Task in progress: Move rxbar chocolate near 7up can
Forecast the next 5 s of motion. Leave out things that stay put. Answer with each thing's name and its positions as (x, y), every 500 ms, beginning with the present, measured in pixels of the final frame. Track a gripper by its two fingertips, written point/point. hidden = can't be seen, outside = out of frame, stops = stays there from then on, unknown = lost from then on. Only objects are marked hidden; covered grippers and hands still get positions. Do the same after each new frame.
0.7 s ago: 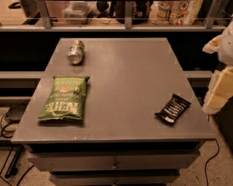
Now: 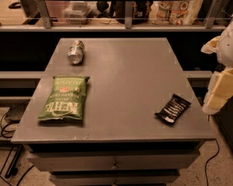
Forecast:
black rxbar chocolate bar: (173, 108) (173, 108) (173, 108) (173, 108) (173, 108) (173, 108) (174, 108) (172, 97) (164, 66) (157, 64) (135, 58)
robot gripper: (206, 110)/(202, 50) (192, 116)/(193, 62) (178, 121)/(184, 74) (167, 126)/(178, 83) (163, 126)/(173, 93) (164, 121)/(171, 96) (165, 119)/(171, 97) (163, 108)/(168, 87) (155, 76)/(159, 55) (148, 74)/(153, 54) (128, 67)/(134, 50)

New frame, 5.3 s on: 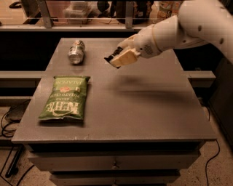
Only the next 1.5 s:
black rxbar chocolate bar: (119, 55) (104, 52) (98, 51) (95, 50)
robot gripper: (112, 63)/(118, 46) (97, 60)/(104, 45) (91, 58)/(98, 43) (87, 56)/(95, 43)

